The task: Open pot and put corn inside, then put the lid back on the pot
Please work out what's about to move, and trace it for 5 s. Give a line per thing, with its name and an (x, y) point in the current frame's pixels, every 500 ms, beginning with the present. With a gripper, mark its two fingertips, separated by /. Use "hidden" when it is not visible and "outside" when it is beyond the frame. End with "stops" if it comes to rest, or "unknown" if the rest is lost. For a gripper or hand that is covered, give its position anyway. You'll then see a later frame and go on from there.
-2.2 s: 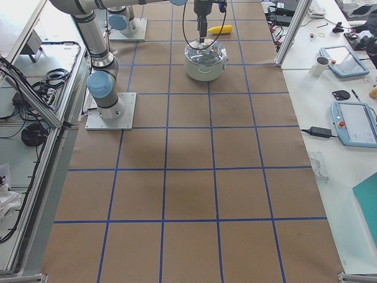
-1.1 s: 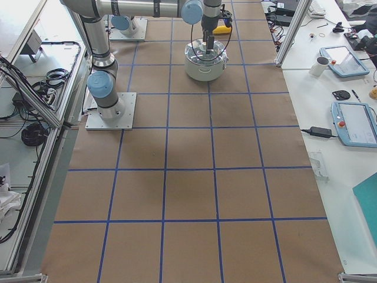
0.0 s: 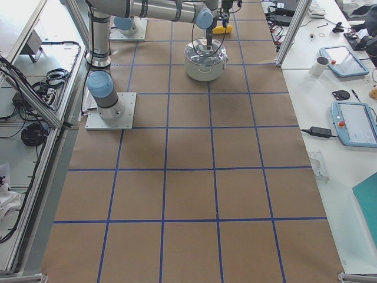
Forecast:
glass pot lid: (206, 52) (206, 51) (205, 49) (204, 46) (204, 50) (204, 54) (204, 56) (204, 58) stops
yellow corn cob: (220, 29) (220, 29) (219, 26) (218, 21) (214, 20) (209, 19) (209, 28) (208, 38) (207, 48) (207, 55) (207, 61)
robot's left gripper: (223, 20)/(225, 28) (223, 25)/(225, 33) (220, 29)/(221, 34) (219, 22)/(220, 25) (214, 17)/(214, 20) (211, 23)/(211, 26) (208, 34)/(208, 37) (206, 46)/(206, 49) (208, 51)/(208, 54) (209, 56)/(210, 60) (210, 53)/(211, 59)
robot's right gripper: (208, 41)/(209, 50) (208, 42)/(208, 50) (208, 45)/(208, 50) (206, 38)/(206, 43) (205, 36)/(206, 41) (207, 48)/(209, 54) (207, 51)/(209, 57) stops

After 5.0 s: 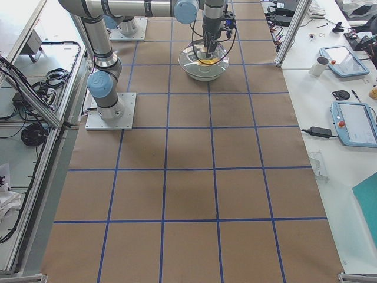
glass pot lid: (204, 60) (204, 57) (204, 54) (204, 50) (204, 47) (204, 47) (204, 49) stops
robot's left gripper: (210, 53)/(211, 60) (204, 38)/(205, 46) (208, 22)/(209, 30) outside outside outside outside outside stops
robot's right gripper: (206, 51)/(209, 57) (206, 51)/(208, 57) (206, 51)/(208, 57) (207, 42)/(208, 48) (207, 37)/(207, 43) (207, 40)/(207, 45) (207, 43)/(208, 48) stops

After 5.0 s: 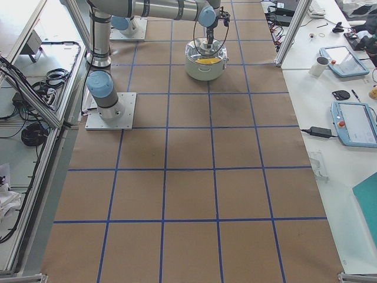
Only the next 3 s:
robot's right gripper: (209, 44)/(209, 49) (210, 39)/(211, 48) (209, 27)/(211, 38) (205, 25)/(205, 35) (210, 32)/(210, 44) stops

